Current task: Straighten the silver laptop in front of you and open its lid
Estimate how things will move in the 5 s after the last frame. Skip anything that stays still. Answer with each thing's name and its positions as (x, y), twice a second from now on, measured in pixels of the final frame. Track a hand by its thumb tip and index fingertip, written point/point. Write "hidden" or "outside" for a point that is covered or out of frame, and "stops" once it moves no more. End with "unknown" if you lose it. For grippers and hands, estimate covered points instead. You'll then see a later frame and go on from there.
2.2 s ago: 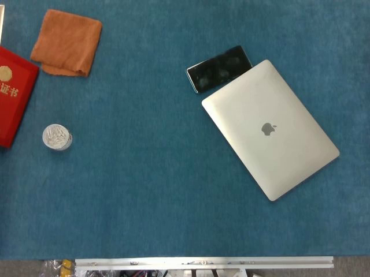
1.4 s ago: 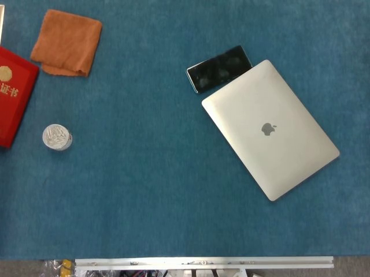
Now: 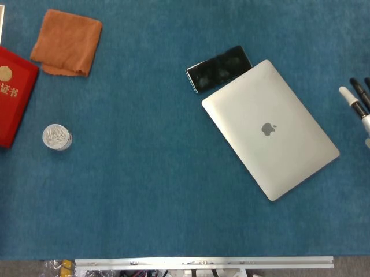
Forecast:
silver laptop: (269, 129) (269, 129) (269, 129) (269, 129) (266, 128) (251, 122) (230, 115) (212, 110) (207, 109) stops
black smartphone: (220, 69) (220, 69) (220, 69) (220, 69) (219, 68) (212, 61) (204, 49) (197, 40) stops
right robot hand: (367, 141)/(342, 89) (358, 144)/(329, 95) (347, 146)/(316, 102) (340, 147)/(309, 108) (334, 147)/(302, 110) (316, 146)/(284, 109) (293, 143)/(261, 107) (276, 141)/(243, 105) (281, 138)/(249, 99) (278, 135)/(246, 99) (270, 139)/(237, 104)

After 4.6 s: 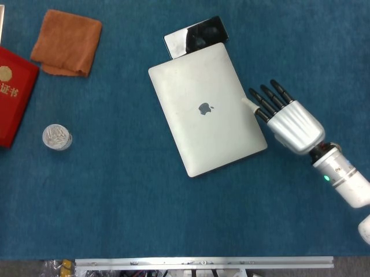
silver laptop: (207, 109) (207, 109) (200, 108) (189, 107) stops
left robot hand: outside outside outside outside outside outside (27, 159)/(41, 102) (31, 160)/(48, 105) (46, 157)/(66, 105) (68, 147)/(91, 100) (83, 136)/(106, 91)
right robot hand: (276, 136)/(243, 100) (268, 140)/(234, 106) (255, 144)/(219, 114) (238, 147)/(194, 117) (236, 144)/(187, 107) (258, 124)/(230, 78) (279, 115)/(263, 64) (291, 119)/(277, 67) (298, 120)/(286, 67) (317, 115)/(311, 58) (329, 114)/(328, 55)

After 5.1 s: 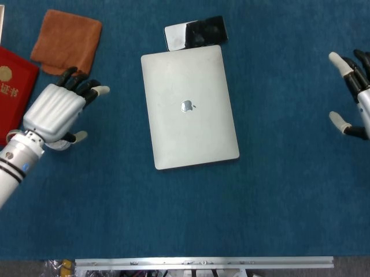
silver laptop: (189, 107) (189, 107) (189, 107) (189, 107) (189, 107) (189, 107) (189, 107) (189, 107) (193, 108) (198, 111) (204, 114)
left robot hand: (86, 134)/(108, 89) (118, 119)/(115, 79) (129, 96)/(119, 63) (136, 84)/(122, 54) (142, 87)/(127, 62) (150, 87)/(135, 62) (147, 84)/(132, 61) (150, 84)/(135, 61) (159, 89)/(144, 66) (170, 96)/(155, 73) (183, 109)/(171, 84)
right robot hand: (331, 114)/(331, 55) (332, 114)/(335, 55) (331, 116)/(337, 56) (334, 120)/(342, 58) (336, 118)/(346, 56) (339, 117)/(352, 55) (341, 116)/(354, 54) (344, 115)/(359, 53) (348, 113)/(364, 52) (353, 112)/(368, 51) (358, 111)/(369, 50)

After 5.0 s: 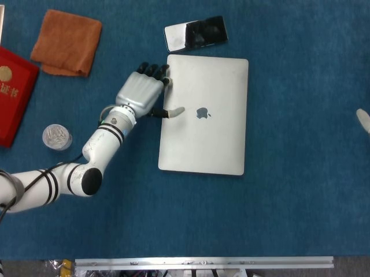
silver laptop: (204, 114) (204, 114) (204, 114) (205, 115) (211, 119) (218, 125) stops
left robot hand: (183, 109)/(171, 84) (180, 102)/(168, 74) (167, 91)/(153, 65) (176, 97)/(161, 73) (185, 108)/(171, 83) (189, 113)/(177, 84) (154, 107)/(153, 66) (82, 109)/(88, 52) (29, 117)/(20, 55) (9, 130)/(0, 69) (7, 138)/(0, 78)
right robot hand: (358, 111)/(369, 50) (360, 111)/(369, 51) (356, 111)/(369, 50) (360, 110)/(369, 50) (363, 109)/(369, 49) (359, 109)/(369, 49) (344, 117)/(357, 55) (320, 131)/(319, 72) (285, 149)/(265, 98) (272, 166)/(236, 127) (271, 178)/(232, 144)

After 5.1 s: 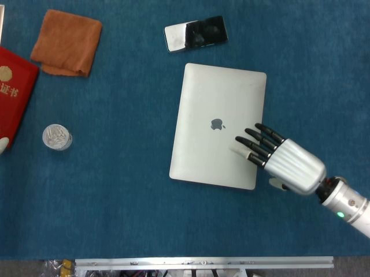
silver laptop: (219, 126) (219, 126) (219, 126) (217, 125) (210, 123) (201, 118) (194, 113) (190, 112) stops
left robot hand: (7, 140)/(0, 80) (3, 143)/(0, 84) (1, 144)/(0, 85) outside outside outside outside outside (23, 139)/(23, 79) (74, 139)/(79, 83) (124, 133)/(122, 92)
right robot hand: (271, 181)/(231, 147) (264, 184)/(223, 154) (260, 184)/(220, 153) (253, 184)/(212, 154) (238, 185)/(197, 154) (219, 182)/(178, 151) (204, 178)/(163, 146) (203, 173)/(165, 136) (233, 159)/(203, 110) (275, 140)/(255, 82) (302, 130)/(294, 68)

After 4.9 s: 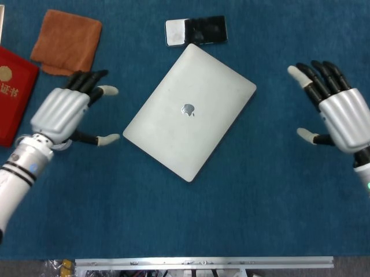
silver laptop: (190, 112) (190, 112) (190, 112) (190, 112) (190, 112) (193, 115) (203, 123) (208, 128) stops
left robot hand: (119, 136)/(117, 92) (147, 119)/(142, 91) (159, 109)/(150, 87) (165, 102)/(153, 83) (167, 99)/(154, 81) (173, 104)/(159, 86) (181, 118)/(169, 98) (167, 128)/(163, 94) (124, 125)/(128, 73) (84, 118)/(89, 58) (72, 119)/(73, 55)
right robot hand: (299, 131)/(290, 69) (314, 128)/(312, 64) (321, 126)/(323, 61) (326, 124)/(331, 59) (329, 123)/(335, 57) (331, 122)/(338, 56) (330, 122)/(338, 56) (319, 130)/(321, 66) (287, 152)/(271, 98) (256, 178)/(222, 136) (250, 189)/(210, 154)

